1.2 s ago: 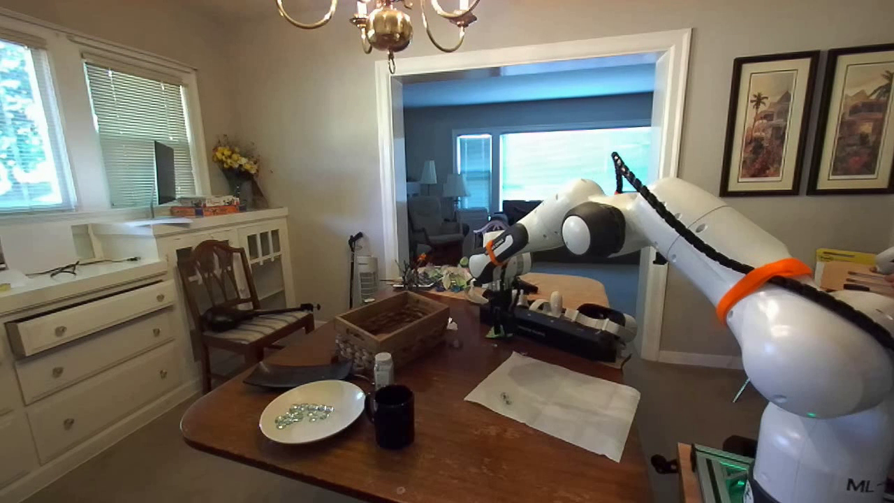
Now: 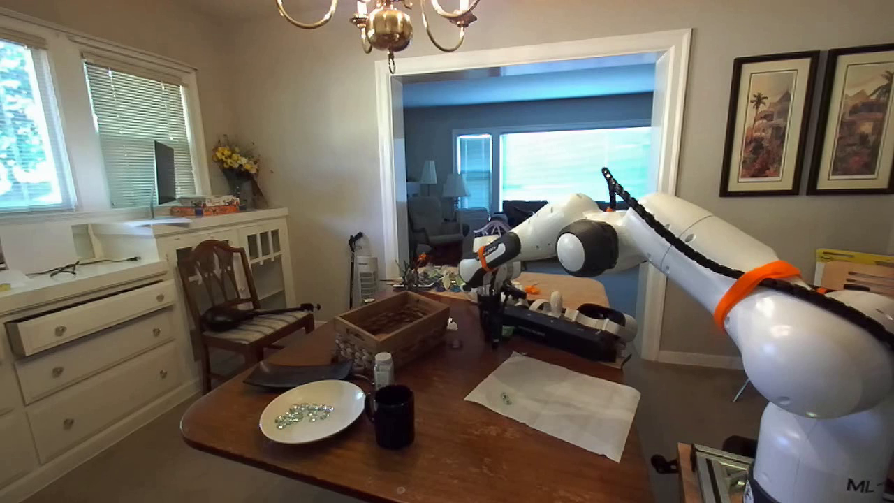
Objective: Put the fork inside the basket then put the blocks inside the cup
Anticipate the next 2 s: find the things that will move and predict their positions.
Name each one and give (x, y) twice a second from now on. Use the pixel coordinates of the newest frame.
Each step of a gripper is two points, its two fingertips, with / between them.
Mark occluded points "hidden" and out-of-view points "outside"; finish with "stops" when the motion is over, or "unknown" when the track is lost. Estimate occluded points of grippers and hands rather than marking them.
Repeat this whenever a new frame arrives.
small fork: (494, 345) (494, 345) (488, 342) (465, 326) (446, 312)
gripper: (489, 342)/(496, 348) (491, 342)/(496, 347) (491, 344)/(493, 347) (463, 319)/(467, 322) (423, 306)/(429, 308)

